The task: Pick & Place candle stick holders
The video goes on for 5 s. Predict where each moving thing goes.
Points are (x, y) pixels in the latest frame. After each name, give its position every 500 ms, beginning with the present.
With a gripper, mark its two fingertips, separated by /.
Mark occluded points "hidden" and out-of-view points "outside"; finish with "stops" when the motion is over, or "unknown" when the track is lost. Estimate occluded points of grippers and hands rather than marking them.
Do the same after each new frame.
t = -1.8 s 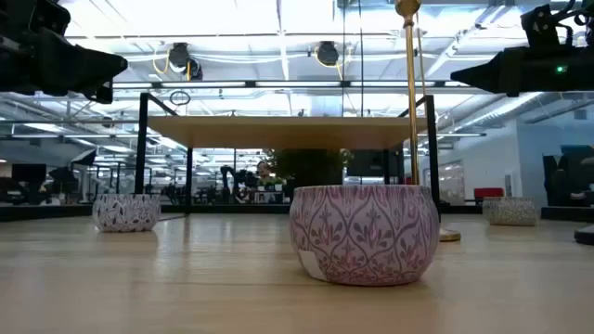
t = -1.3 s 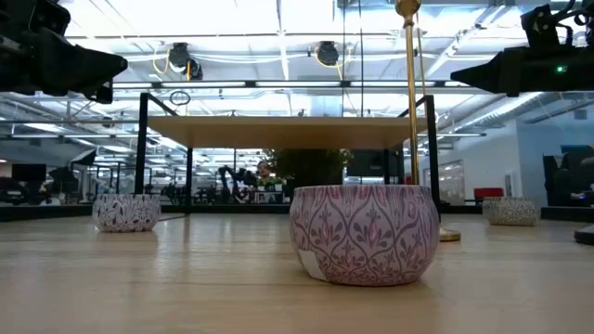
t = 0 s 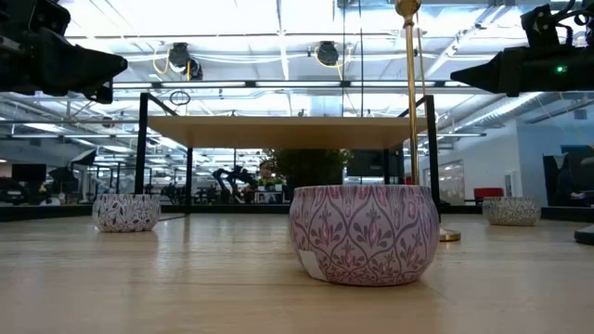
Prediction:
robot's left gripper: (125, 63)/(121, 61) (125, 63)/(121, 61) (125, 63)/(121, 62) (125, 63)/(121, 61) (125, 63)/(121, 61) (125, 63)/(121, 62) (137, 68)/(135, 66) (138, 68)/(135, 66) (139, 59)/(133, 53) (122, 45)/(103, 32) (63, 70)/(28, 54)
robot's right gripper: (456, 82)/(456, 82) (456, 82)/(456, 82) (456, 82)/(456, 82) (456, 82)/(456, 82) (456, 82)/(456, 82) (456, 82)/(456, 82) (456, 80)/(456, 80) (457, 72)/(457, 72) (459, 64)/(459, 64) (461, 40)/(458, 45) (467, 35)/(451, 49)

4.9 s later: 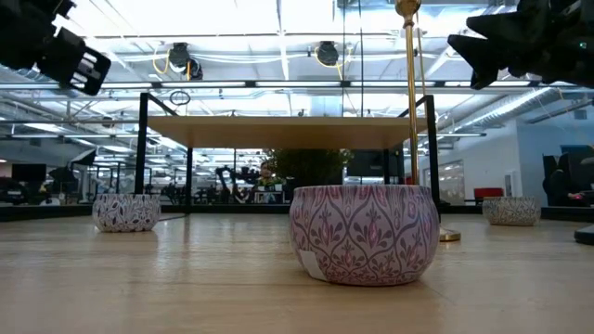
gold candlestick holder: hidden hidden hidden hidden hidden (17, 156) (84, 105) (182, 45) (210, 46) (207, 58) (205, 62)
robot's left gripper: (76, 60)/(44, 44) outside outside outside outside outside outside outside (210, 1)/(210, 0) (212, 42)/(212, 42) (211, 58)/(211, 57)
robot's right gripper: (468, 38)/(452, 52) (463, 33)/(449, 48) (461, 38)/(447, 51) (461, 38)/(447, 51) (461, 38)/(447, 51) (461, 39)/(447, 51) (456, 36)/(445, 46) (455, 38)/(445, 48) (455, 38)/(444, 48) (454, 39)/(444, 48) (449, 44)/(442, 51)

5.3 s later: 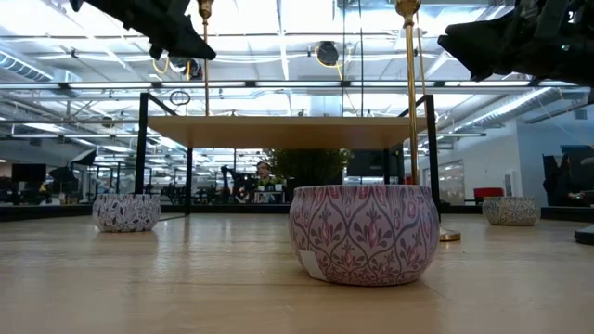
gold candlestick holder: (413, 122) (413, 122) (413, 122) (413, 122) (413, 122) (413, 122) (413, 122) (409, 116) (384, 87) (330, 48) (301, 44)
robot's left gripper: (213, 57)/(214, 56) (210, 62)/(213, 61) (207, 56)/(211, 52) (192, 35)/(193, 29) (185, 10)/outside (185, 10)/outside (185, 10)/outside (180, 20)/(173, 11) (177, 26)/(170, 17) stops
robot's right gripper: (449, 44)/(442, 51) (449, 44)/(442, 51) (449, 44)/(442, 52) (449, 38)/(440, 49) (441, 38)/(424, 52) (428, 37)/(405, 53) (414, 57)/(392, 72) (402, 64)/(400, 65) (386, 17)/(385, 19) outside outside

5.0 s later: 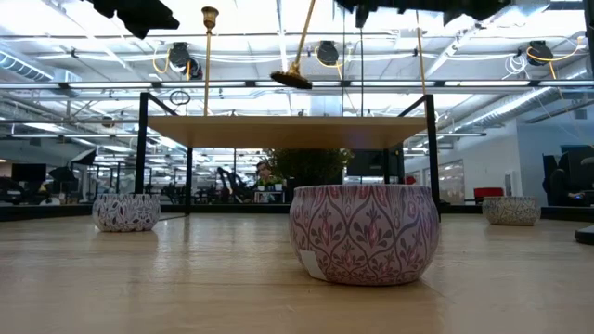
gold candlestick holder: (301, 44) (286, 59) (285, 65) stops
black candlestick holder: (586, 235) (586, 235) (586, 235) (586, 235) (586, 235) (586, 235) (586, 235) (586, 235) (582, 234) (587, 237) (518, 100)
robot's left gripper: (178, 26)/(171, 17) (179, 26)/(172, 18) (179, 26)/(172, 18) (179, 26)/(172, 18) (179, 27)/(172, 18) (178, 28)/(172, 19) (179, 26)/(173, 17) (183, 20)/(177, 10) (186, 14)/(180, 3) stops
robot's right gripper: outside (287, 33)/(287, 33) (284, 45)/(285, 46) (284, 47)/(286, 49) (286, 41)/(291, 47) (348, 29)/(342, 36) (507, 34)/(486, 56) outside outside outside (500, 46)/(498, 47)

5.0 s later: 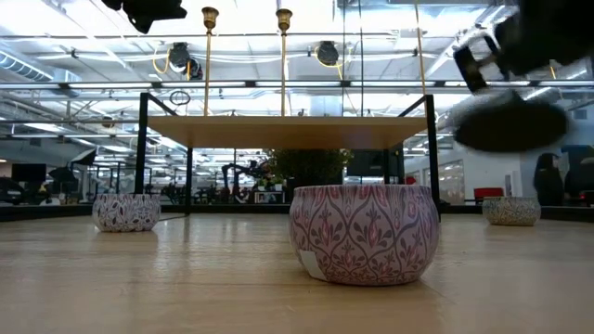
black candlestick holder: (518, 100) (377, 39) (345, 51) (354, 86) (360, 85) (355, 85) (345, 88) (345, 88) (345, 88) (350, 88) (356, 89)
wooden shelf with black metal frame: (288, 148) (288, 148) (288, 148) (288, 148) (288, 148) (288, 148) (288, 148) (288, 148) (288, 148) (295, 148) (303, 148)
robot's left gripper: (185, 14)/(180, 4) (185, 14)/(180, 4) (186, 13)/(180, 4) (185, 14)/(180, 4) (185, 15)/(179, 5) (185, 15)/(179, 5) (185, 15)/(179, 5) (181, 43)/(174, 34) (161, 109)/(149, 104) (138, 135)/(122, 130) (105, 143)/(85, 139)
robot's right gripper: (500, 46)/(498, 47) outside/(375, 1) (352, 40)/(352, 41) (350, 91)/(350, 91) (356, 88)/(357, 89) (356, 88)/(357, 89) (355, 87)/(358, 90) (358, 91)/(360, 94) (361, 85)/(359, 89) (362, 77)/(359, 82) (360, 74)/(357, 80)

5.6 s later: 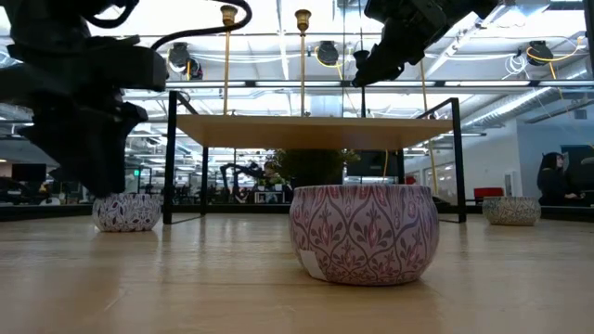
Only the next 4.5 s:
white and purple patterned candle tin: (126, 212) (127, 208) (127, 204) (176, 150) (226, 48) (233, 90) (224, 99) (217, 106) stops
robot's left gripper: (125, 193)/(111, 197) (135, 195)/(121, 199) (125, 215)/(118, 217) (165, 145)/(165, 145) (216, 49)/(216, 49) (227, 85)/(227, 85) (211, 98)/(211, 98) (218, 102)/(213, 100) (216, 82)/(211, 80) (203, 26)/(193, 20)
robot's right gripper: (360, 74)/(357, 80) (360, 74)/(357, 81) (360, 74)/(357, 80) (360, 74)/(357, 80) (358, 80)/(355, 86) (355, 98)/(353, 102) (352, 94)/(350, 98) (350, 90)/(348, 95) (359, 76)/(351, 85) (419, 24)/(392, 42)

